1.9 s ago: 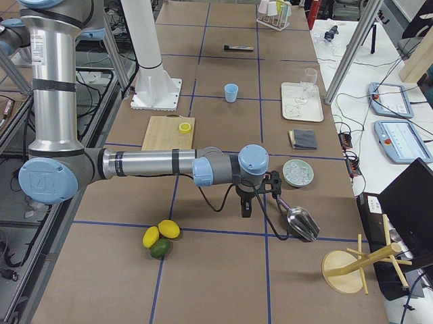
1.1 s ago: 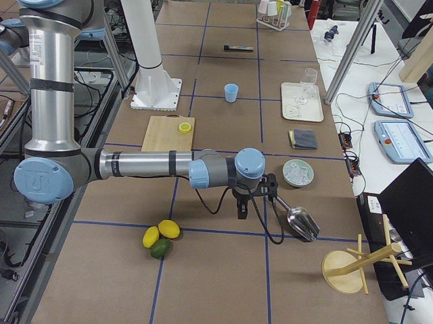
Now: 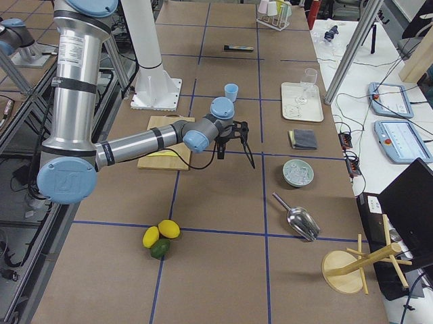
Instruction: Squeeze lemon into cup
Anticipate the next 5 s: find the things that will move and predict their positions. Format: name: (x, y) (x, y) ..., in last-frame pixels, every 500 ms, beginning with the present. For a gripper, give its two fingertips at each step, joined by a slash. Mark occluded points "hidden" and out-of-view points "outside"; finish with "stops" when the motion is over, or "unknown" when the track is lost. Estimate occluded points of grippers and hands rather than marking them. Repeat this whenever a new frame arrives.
yellow lemon slice: hidden hidden (185, 126) (185, 126) (185, 126) (185, 126) (185, 126) (188, 125) (191, 124) (196, 120) (208, 107)
robot's right gripper: (223, 141)/(222, 158) (202, 119)/(199, 134) (187, 120)/(183, 133) (183, 122)/(179, 134) (184, 123)/(180, 136) (185, 123)/(181, 136) (186, 124)/(183, 135) (187, 125)/(185, 134) (190, 123)/(188, 130) (195, 119)/(192, 127) (201, 108)/(199, 116)

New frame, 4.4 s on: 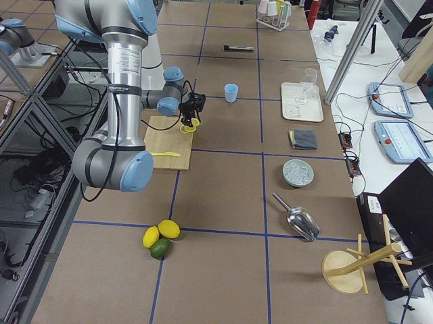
yellow lemon slice: (195, 122) (206, 109) (218, 96) (228, 85) hidden hidden hidden hidden hidden hidden hidden
robot's left gripper: (245, 1)/(241, 5) (245, 1)/(240, 5) (245, 1)/(240, 5) (245, 1)/(240, 5) (245, 1)/(240, 5) (245, 1)/(240, 5) (245, 1)/(240, 5) (244, 4)/(240, 7) (243, 20)/(240, 25) (245, 37)/(242, 43) (246, 42)/(244, 48)
robot's right gripper: (194, 120)/(191, 127) (200, 110)/(198, 118) (213, 93)/(211, 100) (230, 81)/(228, 88) (234, 80)/(231, 87) (233, 83)/(230, 90) (233, 82)/(229, 91) (231, 81)/(227, 92) (231, 99)/(226, 111) (231, 116)/(228, 130) (231, 118)/(228, 132)

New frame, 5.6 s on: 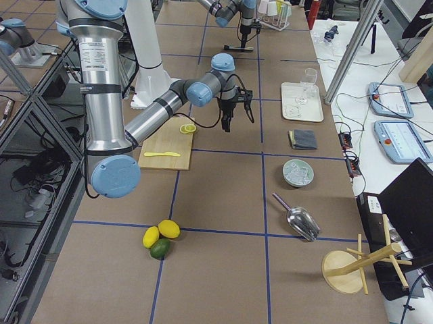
metal muddler with black tip: (239, 48) (239, 47) (240, 46) (240, 46) (241, 48) (241, 51) (238, 63) (237, 69) (236, 74) (236, 76) (236, 78)
robot's left gripper: (243, 47)/(241, 52) (242, 49)/(242, 50) (244, 43)/(244, 45) (244, 47)/(243, 48) (245, 50)/(244, 52) (245, 50)/(243, 52) (241, 62)/(239, 64) (240, 70)/(238, 72) (240, 72)/(238, 75) (240, 76)/(238, 78) (240, 78)/(238, 80)

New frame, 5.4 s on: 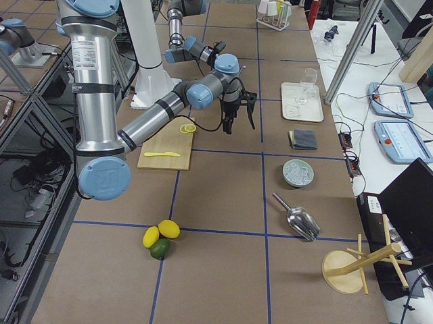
metal muddler with black tip: (236, 80) (243, 69) (249, 58) (253, 48) (250, 41) (240, 41) (235, 43) (235, 45) stops
robot's left gripper: (240, 77)/(238, 80) (241, 61)/(239, 63) (252, 46)/(250, 49) (258, 48)/(256, 50) (255, 39)/(253, 42) (243, 39)/(242, 42) (238, 44)/(237, 46) (238, 45)/(238, 48) (239, 44)/(238, 48) (249, 22)/(247, 29) outside/(248, 2)
robot's right gripper: (234, 118)/(229, 134) (234, 118)/(230, 133) (234, 119)/(229, 134) (235, 120)/(230, 135) (236, 125)/(232, 140) (238, 137)/(234, 153) (238, 144)/(235, 161) (238, 144)/(235, 161) (238, 144)/(235, 161) (242, 148)/(239, 166) (244, 172)/(244, 193)

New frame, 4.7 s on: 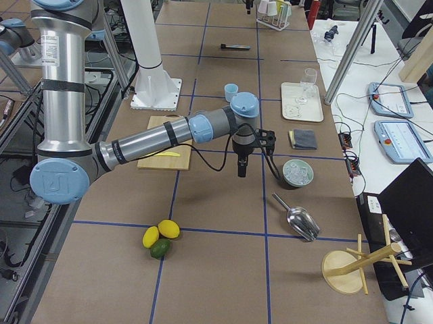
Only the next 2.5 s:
robot's left gripper: (251, 9)/(248, 15) outside outside stops
robot's right gripper: (244, 157)/(242, 175) (244, 182)/(243, 203) (241, 187)/(240, 210) stops

